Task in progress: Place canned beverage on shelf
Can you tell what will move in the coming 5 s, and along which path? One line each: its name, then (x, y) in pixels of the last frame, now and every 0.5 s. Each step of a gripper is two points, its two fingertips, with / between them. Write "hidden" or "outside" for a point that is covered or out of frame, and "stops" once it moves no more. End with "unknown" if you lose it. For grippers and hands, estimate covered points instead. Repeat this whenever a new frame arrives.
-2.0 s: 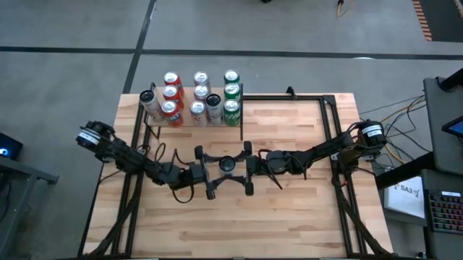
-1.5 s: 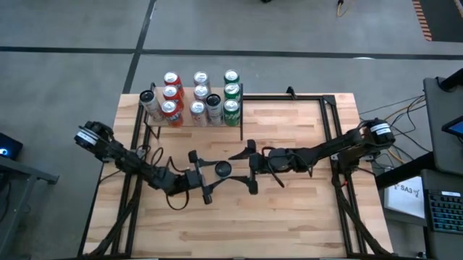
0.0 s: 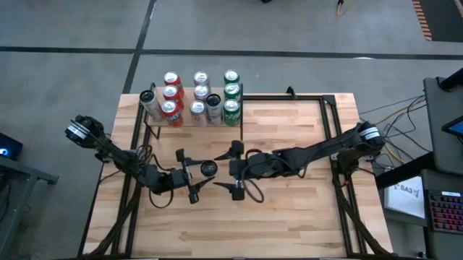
tall silver can with black lid: (209, 170) (210, 170) (210, 170) (213, 159) (214, 147) (215, 136) (209, 135) (210, 126) (212, 123) (213, 119) (213, 117)
robot's left gripper: (209, 162)/(214, 176) (210, 163)/(214, 177) (209, 161)/(214, 178) (207, 156)/(213, 175) (197, 146)/(205, 164) (176, 122)/(186, 140) (168, 109)/(179, 126) (160, 105)/(172, 121) (160, 105)/(172, 121) (167, 108)/(178, 125) (170, 110)/(181, 127)
robot's right gripper: (214, 182)/(215, 160) (206, 182)/(206, 160) (205, 174)/(206, 161) (207, 164)/(208, 151) (211, 144)/(214, 132) (209, 136)/(213, 124) (202, 132)/(208, 122) (203, 125)/(210, 115) (206, 120)/(214, 111) (208, 116)/(216, 108) (207, 113)/(216, 105)

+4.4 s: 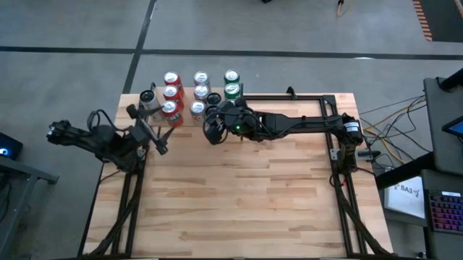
robot's left gripper: (164, 107)/(176, 124) (169, 110)/(181, 127) (180, 120)/(188, 137) (193, 132)/(198, 150) (205, 140)/(208, 149) (212, 133)/(212, 133) (216, 131)/(216, 131) (217, 129)/(217, 129) stops

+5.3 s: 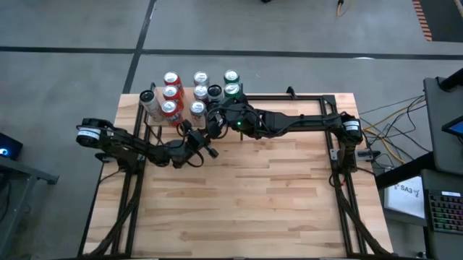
robot's left gripper: (216, 126)/(216, 126) (216, 125)/(216, 125) (216, 125)/(216, 125) (217, 125)/(217, 125) (217, 125)/(217, 125) (217, 125)/(217, 125) (217, 126)/(217, 126) (217, 129)/(217, 129) (207, 132)/(207, 132) (199, 121)/(199, 121) (202, 107)/(202, 107)
robot's right gripper: (206, 112)/(217, 102) (205, 109)/(216, 99) (206, 109)/(216, 97) (214, 110)/(219, 101) (214, 112)/(214, 112) (216, 113)/(216, 113) (217, 110)/(217, 110) (216, 105)/(216, 105) (221, 108)/(221, 108) (221, 115)/(221, 115) (226, 113)/(226, 113)

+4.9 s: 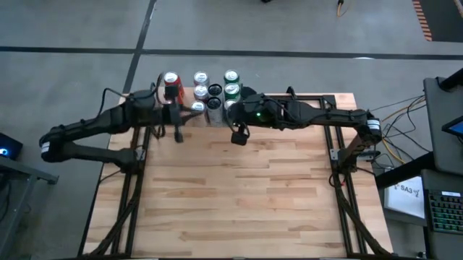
robot's left gripper: (201, 115)/(201, 115) (204, 95)/(204, 95) (206, 97)/(206, 97) (206, 100)/(206, 100) (207, 102)/(207, 102) (206, 102)/(206, 102) (206, 103)/(206, 103) (203, 103)/(203, 103) (207, 118)/(207, 118) stops
robot's right gripper: (224, 115)/(224, 115) (224, 109)/(224, 109) (220, 110)/(220, 110) (220, 110)/(220, 110) (220, 108)/(220, 108) (221, 106)/(221, 106) (220, 105)/(221, 105) (221, 105)/(221, 105) (218, 113)/(218, 113) (217, 115)/(217, 115) (220, 108)/(220, 108)

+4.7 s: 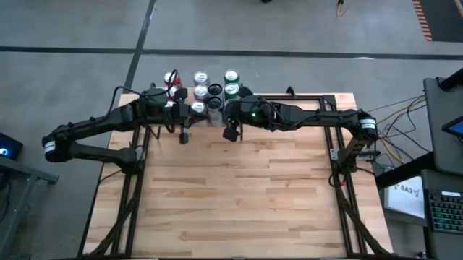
robot's left gripper: (207, 117)/(207, 117) (206, 115)/(206, 115) (205, 114)/(205, 114) (205, 114)/(205, 114) (205, 117)/(205, 117) (200, 125)/(200, 125) (191, 135)/(191, 135) (180, 131)/(180, 131) (178, 124)/(178, 124) (176, 121)/(176, 121) (174, 119)/(174, 119)
robot's right gripper: (219, 110)/(219, 110) (221, 108)/(221, 108) (217, 113)/(217, 113) (218, 108)/(218, 108) (223, 109)/(223, 109) (229, 118)/(229, 118) (235, 132)/(235, 132) stops

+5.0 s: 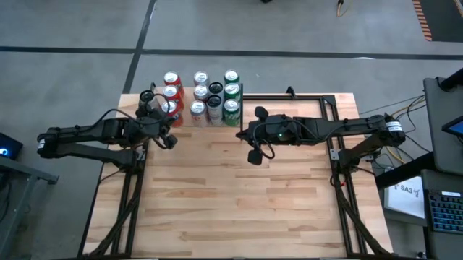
robot's left gripper: (174, 119)/(174, 119) (173, 118)/(173, 118) (169, 107)/(169, 107) (148, 81)/(148, 81) (149, 81)/(149, 81) (149, 82)/(149, 82) (151, 85)/(151, 85) (149, 88)/(149, 88) (152, 91)/(152, 91) (148, 90)/(148, 90) (146, 94)/(146, 94)

